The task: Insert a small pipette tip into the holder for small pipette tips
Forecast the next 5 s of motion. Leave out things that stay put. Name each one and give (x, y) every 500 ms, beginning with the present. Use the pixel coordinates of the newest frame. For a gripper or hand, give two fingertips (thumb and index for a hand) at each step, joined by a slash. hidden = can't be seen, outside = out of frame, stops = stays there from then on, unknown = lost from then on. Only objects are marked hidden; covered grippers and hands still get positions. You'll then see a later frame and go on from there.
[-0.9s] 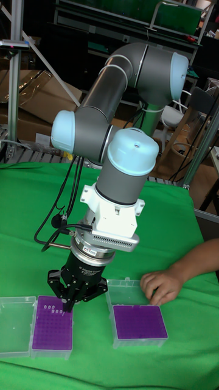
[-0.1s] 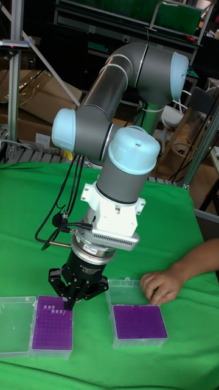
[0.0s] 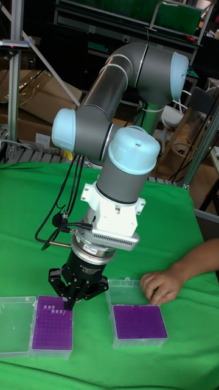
black two-finger gripper: (66, 309)/(70, 310) (67, 308)/(71, 309) (67, 307)/(71, 308) (68, 307)/(71, 308) (67, 308)/(71, 309) (66, 309)/(70, 310) (66, 310)/(69, 310) (64, 309)/(68, 309) (63, 307)/(67, 308) (62, 306)/(66, 306) (61, 303)/(65, 304)
human hand: (158, 305)/(152, 304) (158, 305)/(152, 304) (158, 305)/(152, 304) (158, 305)/(152, 304) (158, 305)/(152, 304) (158, 305)/(152, 304) (158, 305)/(152, 304) (158, 305)/(152, 304) (158, 305)/(152, 304) (154, 303)/(148, 302) (136, 292)/(131, 292)

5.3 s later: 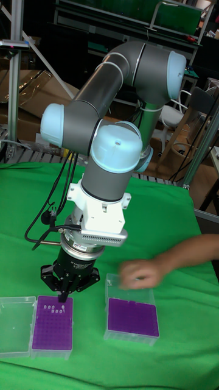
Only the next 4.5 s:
black two-finger gripper: (60, 302)/(64, 302) (60, 303)/(64, 304) (59, 304)/(63, 305) (58, 304)/(62, 304) (57, 303)/(61, 304) (57, 304)/(61, 305) (57, 306)/(61, 307) (58, 303)/(62, 304) (63, 297)/(67, 297) (72, 291)/(75, 291)
human hand: (125, 286)/(120, 286) (102, 288)/(96, 284) outside outside outside outside (176, 258)/(171, 254) (170, 265)/(166, 265) (159, 266)/(160, 268) (152, 254)/(157, 251)

